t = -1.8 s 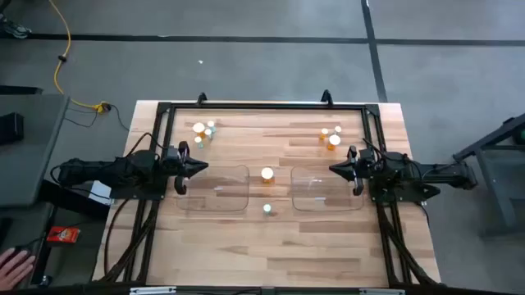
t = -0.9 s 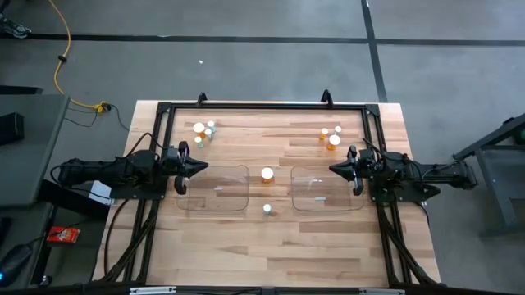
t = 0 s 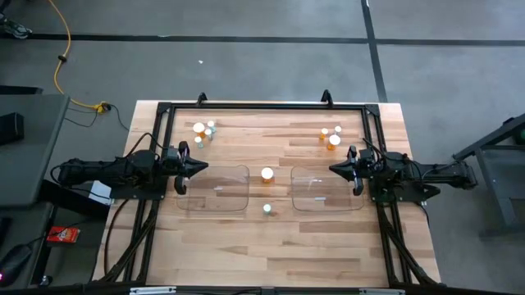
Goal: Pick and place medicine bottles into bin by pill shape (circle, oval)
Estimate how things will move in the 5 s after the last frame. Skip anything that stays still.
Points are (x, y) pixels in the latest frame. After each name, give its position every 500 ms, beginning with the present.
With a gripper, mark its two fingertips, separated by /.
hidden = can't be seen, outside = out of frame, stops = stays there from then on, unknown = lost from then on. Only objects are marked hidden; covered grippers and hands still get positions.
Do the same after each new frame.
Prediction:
robot's left gripper: (208, 166)/(208, 166) (208, 166)/(208, 166) (208, 166)/(208, 166) (208, 166)/(208, 166) (208, 166)/(208, 166) (208, 166)/(208, 166) (197, 149)/(197, 150) (205, 127)/(205, 127) (218, 130)/(218, 130) stops
robot's right gripper: (329, 168)/(329, 168) (329, 168)/(329, 168) (329, 168)/(329, 168) (329, 168)/(329, 168) (342, 146)/(342, 146) (340, 127)/(340, 127) (324, 118)/(324, 118) (323, 102)/(324, 101) (327, 128)/(342, 125) (327, 140)/(344, 135) (326, 141)/(342, 137)

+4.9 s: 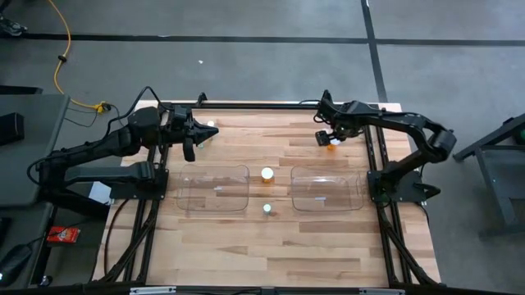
large orange medicine bottle: (333, 143) (333, 143) (333, 143) (332, 138) (331, 134) (305, 127) (294, 127) (307, 151) (330, 183) (338, 185) (340, 184)
robot's right gripper: (327, 143)/(343, 138) (325, 143)/(339, 140) (328, 143)/(340, 140) (329, 143)/(339, 141) (325, 138)/(334, 135) (302, 125)/(305, 118) (301, 128)/(302, 121) (304, 160)/(307, 152) (334, 186)/(343, 183) (337, 181)/(346, 180) (339, 180)/(348, 179)

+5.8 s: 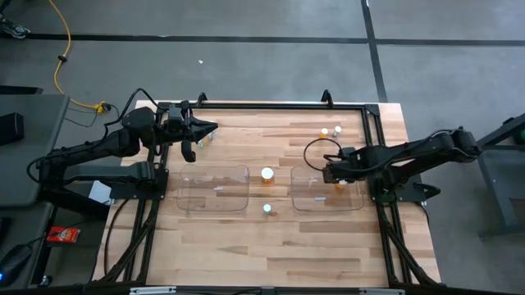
robot's left gripper: (218, 125)/(218, 125) (218, 125)/(218, 125) (218, 125)/(218, 125) (218, 125)/(218, 125) (213, 119)/(216, 124) (191, 126)/(203, 132) (189, 135)/(201, 138) (190, 140)/(203, 141) (193, 136)/(204, 138) stops
robot's right gripper: (334, 176)/(347, 175) (316, 151)/(328, 146) (289, 136)/(293, 125) (290, 136)/(290, 133) (290, 138)/(290, 138) stops

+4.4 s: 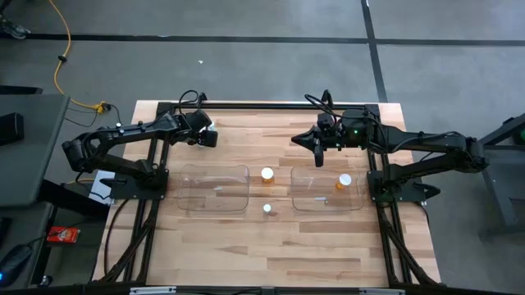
small teal medicine bottle: (199, 143) (199, 143) (199, 143) (199, 143) hidden hidden hidden (239, 147) hidden hidden hidden
robot's left gripper: (195, 137)/(205, 139) (195, 138)/(204, 140) (195, 139)/(203, 140) (196, 139)/(202, 140) (197, 137)/(202, 139) (217, 120)/(220, 123) (234, 137)/(234, 143) (231, 143)/(232, 148) (207, 166)/(211, 170) (200, 182)/(205, 184) (204, 179)/(209, 181)

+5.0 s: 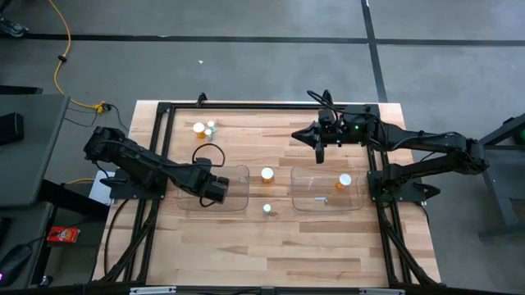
robot's left gripper: (204, 179)/(209, 181) (204, 178)/(210, 180) (201, 178)/(212, 181) (206, 173)/(217, 179) (225, 126)/(229, 138) (239, 135)/(239, 145) stops
robot's right gripper: (292, 136)/(292, 136) (292, 136)/(292, 136) (292, 136)/(292, 136) (292, 136)/(292, 136) (292, 136)/(292, 136) (292, 133)/(292, 133) (292, 134)/(292, 133) (292, 134)/(292, 134) (310, 121)/(316, 118) (333, 129)/(345, 129) (331, 130)/(342, 131)

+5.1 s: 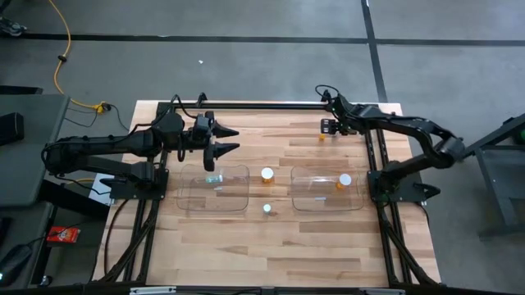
small clear medicine bottle: (336, 132) (336, 132) (336, 132) (319, 124) (295, 140) (284, 154) (303, 164) hidden hidden hidden hidden
robot's left gripper: (239, 134)/(240, 144) (239, 133)/(240, 144) (239, 133)/(240, 144) (239, 132)/(240, 143) (239, 138)/(239, 148) (240, 146)/(238, 156) stops
robot's right gripper: (332, 131)/(342, 131) (331, 131)/(339, 131) (333, 131)/(338, 131) (325, 121)/(329, 120) (292, 141)/(292, 138) (287, 155)/(287, 151) (293, 162)/(294, 158) (333, 179)/(337, 177) (328, 182)/(333, 181) stops

